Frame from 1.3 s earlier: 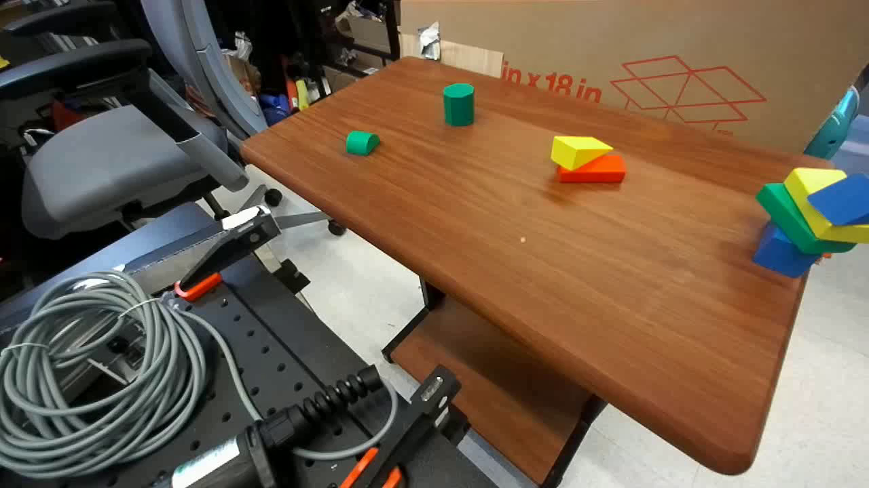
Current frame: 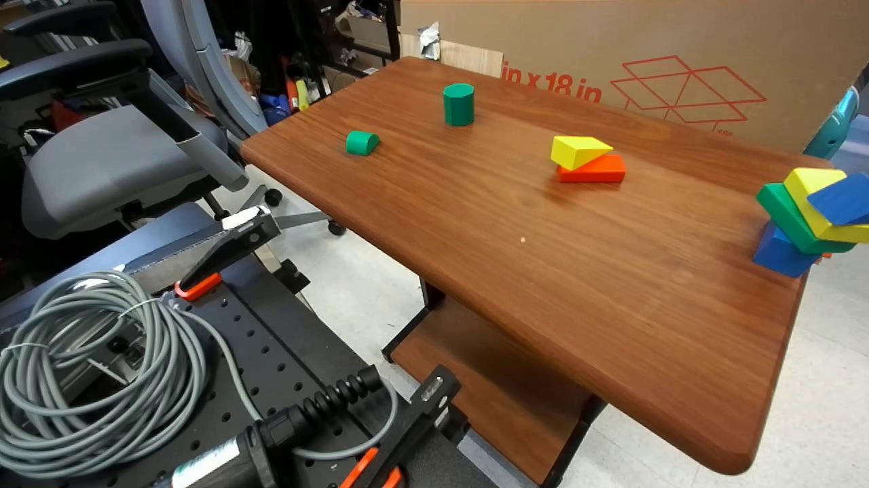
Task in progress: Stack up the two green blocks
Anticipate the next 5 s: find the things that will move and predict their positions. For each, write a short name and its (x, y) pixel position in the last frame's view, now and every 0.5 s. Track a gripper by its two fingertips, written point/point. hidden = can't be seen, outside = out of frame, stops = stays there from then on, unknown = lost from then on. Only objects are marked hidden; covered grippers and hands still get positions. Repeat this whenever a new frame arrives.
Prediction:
green half-cylinder block: (361, 142) (361, 142) (361, 142) (361, 142) (361, 142) (361, 142) (361, 142) (361, 142) (352, 140) (364, 59) (408, 28)
gripper: outside outside (324, 47)/(262, 36) (368, 94)/(295, 98) (366, 111)/(295, 116) (386, 112)/(319, 115) (388, 130)/(325, 132) (384, 144)/(342, 145) (363, 146)/(340, 146) (375, 63)/(351, 63) (436, 9)/(411, 10)

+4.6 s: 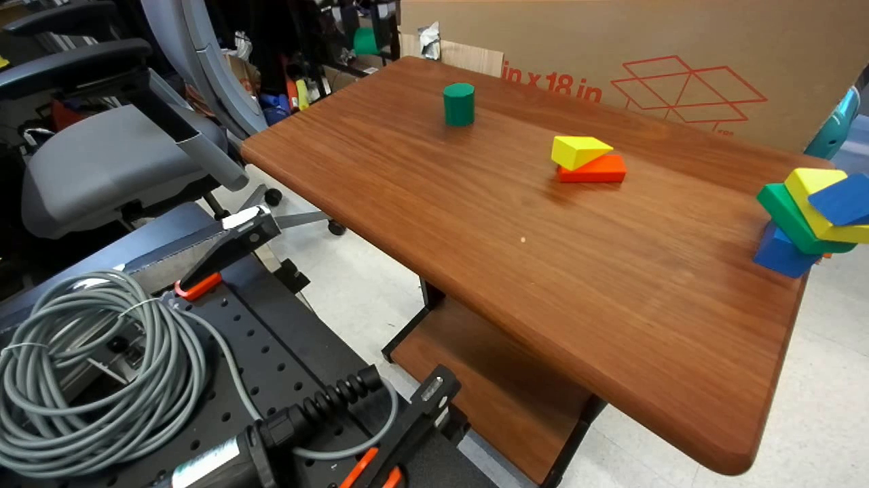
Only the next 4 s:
green half-cylinder block: (367, 41) (418, 25) (446, 33) (452, 63) (455, 68) (454, 76) (457, 81) stops
gripper: (384, 41)/(359, 41) (445, 11)/(421, 12) (462, 39)/(440, 38) (464, 68)/(443, 66) (465, 72)/(445, 71) (463, 81)/(445, 79) (466, 86)/(448, 83) (469, 79)/(427, 73) (438, 5)/(385, 5)

